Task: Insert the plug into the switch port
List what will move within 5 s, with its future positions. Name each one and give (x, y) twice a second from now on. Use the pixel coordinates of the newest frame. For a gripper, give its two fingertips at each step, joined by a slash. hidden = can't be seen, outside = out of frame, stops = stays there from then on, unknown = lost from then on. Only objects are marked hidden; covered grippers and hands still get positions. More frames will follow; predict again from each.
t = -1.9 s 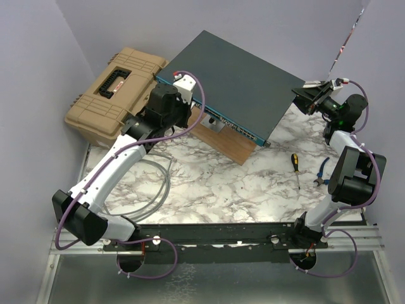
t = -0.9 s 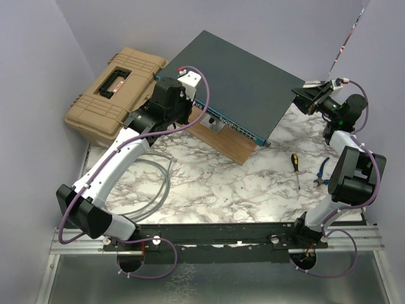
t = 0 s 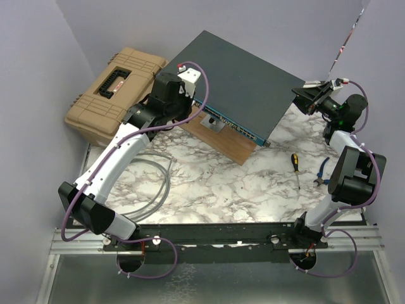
small silver plug module: hidden hidden hidden hidden hidden hidden (192, 103) (185, 103) (177, 103) (179, 112) (190, 127)
robot's left gripper: (188, 108)/(190, 109) (187, 107)/(189, 108) (187, 108)/(189, 109) (186, 108)/(188, 109) (188, 111)/(190, 112) (188, 108)/(190, 109) (188, 106)/(190, 107) (190, 95)/(192, 96) (175, 100)/(177, 101) (174, 109)/(177, 110) (185, 123)/(187, 125)
robot's right gripper: (292, 91)/(289, 97) (292, 91)/(289, 97) (292, 91)/(289, 97) (292, 91)/(289, 97) (292, 91)/(289, 97) (292, 91)/(289, 97) (292, 90)/(289, 97) (292, 90)/(289, 96) (293, 89)/(289, 96) (303, 83)/(303, 93) (278, 97)/(284, 92)

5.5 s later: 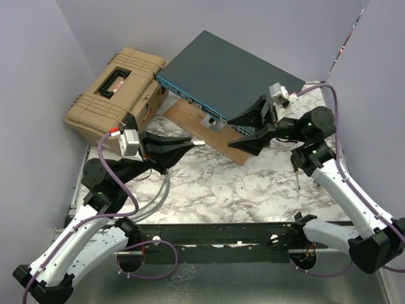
small silver plug module: (198, 144) (200, 145) (202, 147) (203, 147) (202, 146) (200, 145) (201, 146) (203, 149) (204, 151) (204, 151) (199, 147)
robot's left gripper: (193, 139)/(194, 142) (196, 144)/(197, 147) (197, 143)/(198, 146) (198, 143)/(199, 145) (198, 142)/(199, 145) (198, 141)/(199, 143) (188, 141)/(194, 153) (197, 152)/(200, 163) (200, 150)/(202, 161) (203, 153)/(203, 154) (195, 147)/(195, 148)
robot's right gripper: (229, 141)/(229, 120) (208, 148)/(204, 128) (207, 153)/(202, 134) (207, 151)/(202, 137) (205, 150)/(202, 138) (204, 144)/(203, 142) (207, 144)/(206, 142) (210, 149)/(210, 147) (210, 149)/(209, 147) (210, 151)/(209, 149) (209, 145)/(209, 133)

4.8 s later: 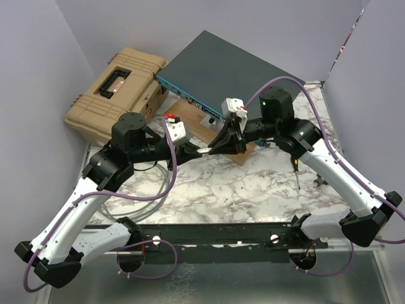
small silver plug module: (204, 151) (190, 141) (182, 133) (179, 125) (182, 119) (187, 117) (192, 117) (197, 115) (201, 115) stops
robot's left gripper: (201, 151)/(202, 153) (187, 145)/(188, 146) (180, 137)/(181, 137) (177, 129)/(178, 130) (180, 123)/(181, 123) (186, 121)/(187, 122) (191, 121)/(192, 121) (195, 122)/(196, 122) (201, 119)/(202, 119) stops
robot's right gripper: (209, 150)/(209, 147) (210, 127)/(219, 112) (237, 82)/(257, 79) (274, 77)/(293, 86) (306, 96)/(313, 113) (300, 91)/(301, 105) (300, 92)/(301, 106) (301, 89)/(302, 101) (289, 91)/(289, 102) (285, 92)/(284, 99) (285, 92)/(284, 99)

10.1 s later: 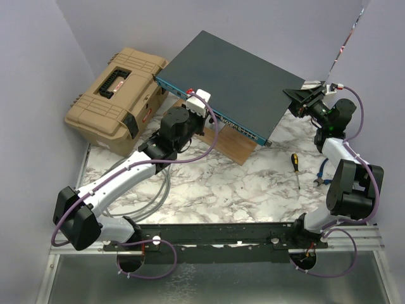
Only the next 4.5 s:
robot's left gripper: (206, 111)/(207, 112) (191, 109)/(200, 113) (198, 119)/(198, 119) (205, 117)/(205, 117) (206, 112)/(206, 112) (207, 112)/(207, 112) (203, 112)/(206, 113) (158, 114)/(184, 119) (122, 122)/(151, 122) (101, 123)/(133, 123)
robot's right gripper: (284, 91)/(282, 98) (284, 91)/(282, 98) (284, 90)/(282, 97) (284, 90)/(282, 97) (284, 90)/(282, 97) (283, 92)/(282, 99) (284, 92)/(283, 100) (297, 92)/(302, 105) (302, 99)/(321, 109) (319, 123)/(342, 134)

